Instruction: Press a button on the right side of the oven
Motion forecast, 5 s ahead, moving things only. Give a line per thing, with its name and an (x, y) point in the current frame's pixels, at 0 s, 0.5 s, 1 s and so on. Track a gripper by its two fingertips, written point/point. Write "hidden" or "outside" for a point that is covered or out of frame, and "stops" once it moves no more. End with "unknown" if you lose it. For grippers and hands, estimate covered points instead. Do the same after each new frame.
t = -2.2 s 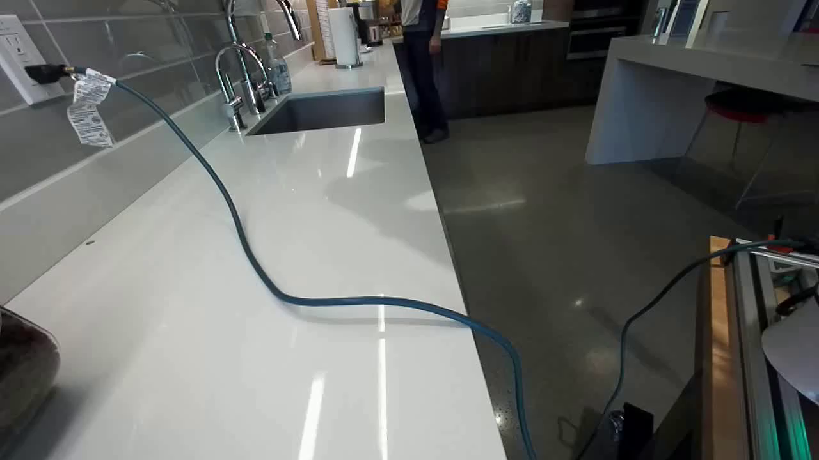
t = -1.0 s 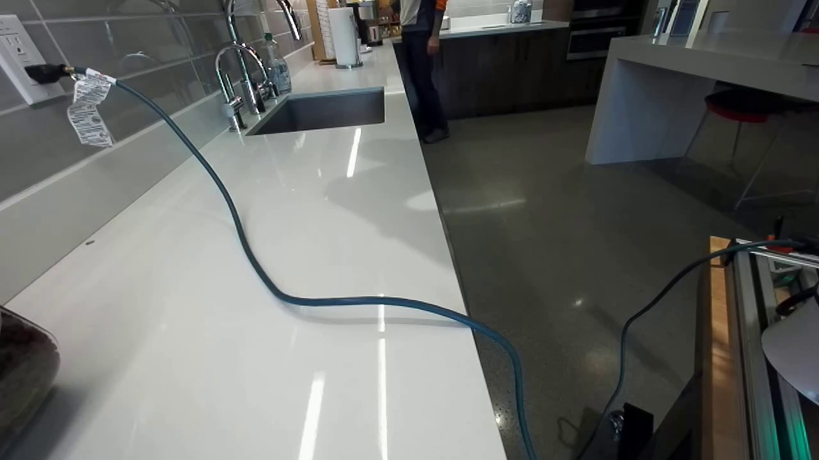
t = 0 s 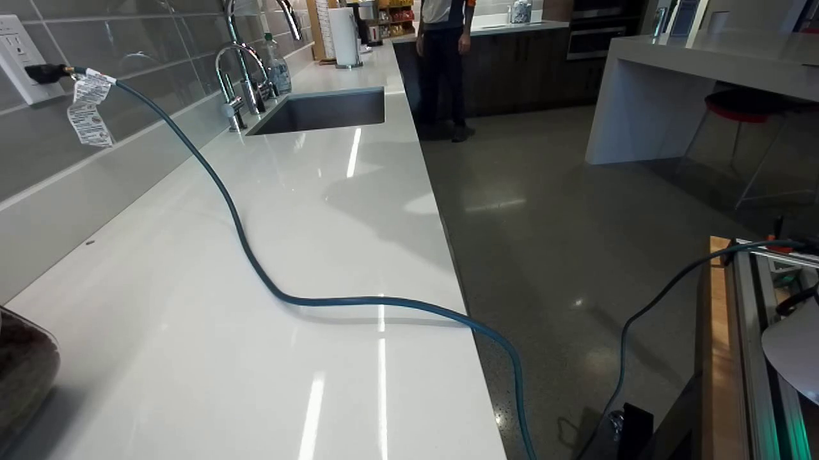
gripper: outside (528, 39)/(522, 42) (496, 95)/(503, 105) (493, 113)/(504, 122) (491, 115)/(502, 127) (488, 146)/(495, 165) (486, 171)/(494, 190) (482, 192)/(491, 212) (478, 205)/(485, 220) (475, 215)/(477, 218) (471, 218)/(472, 218)

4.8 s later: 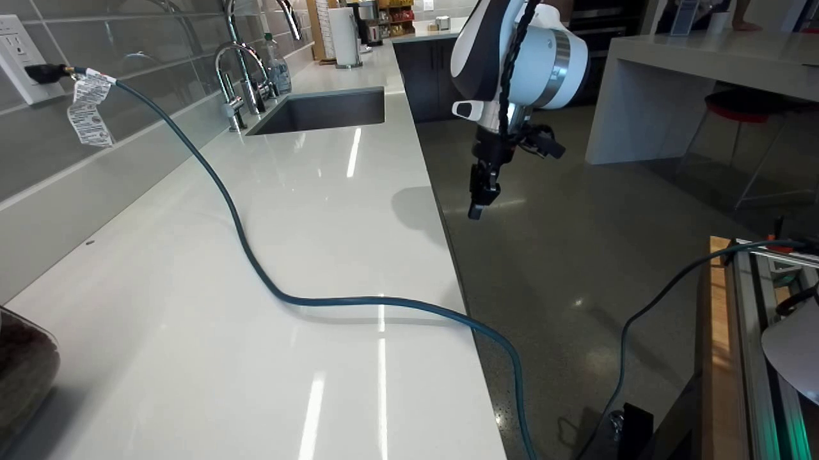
gripper: (473, 218)/(474, 218) (467, 219)/(468, 219) (461, 219)/(461, 220) (458, 220)/(458, 221) (455, 221)/(455, 221) stops

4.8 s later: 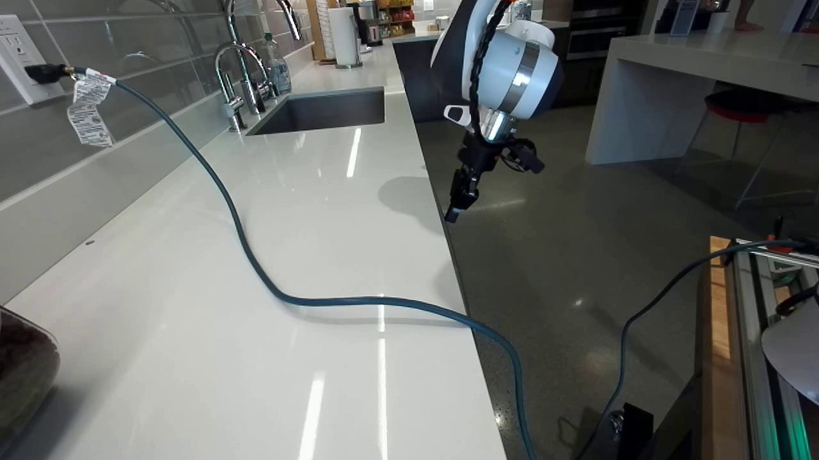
gripper: (450, 221)/(450, 221) (450, 221)/(450, 221) (450, 221)/(450, 221) (450, 221)/(450, 221) (452, 221)/(452, 221) (458, 218)/(458, 219) (463, 210)/(468, 221) (469, 195)/(477, 217) (473, 187)/(481, 210) (476, 180)/(484, 202) (479, 170)/(487, 191)

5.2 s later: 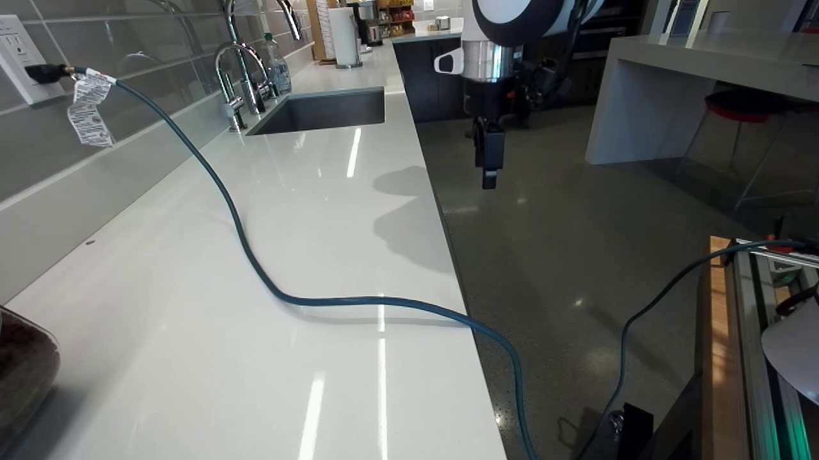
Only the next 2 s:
gripper: (480, 167)/(489, 187) (482, 152)/(490, 173) (482, 141)/(490, 162) (479, 128)/(486, 149) (478, 121)/(484, 142)

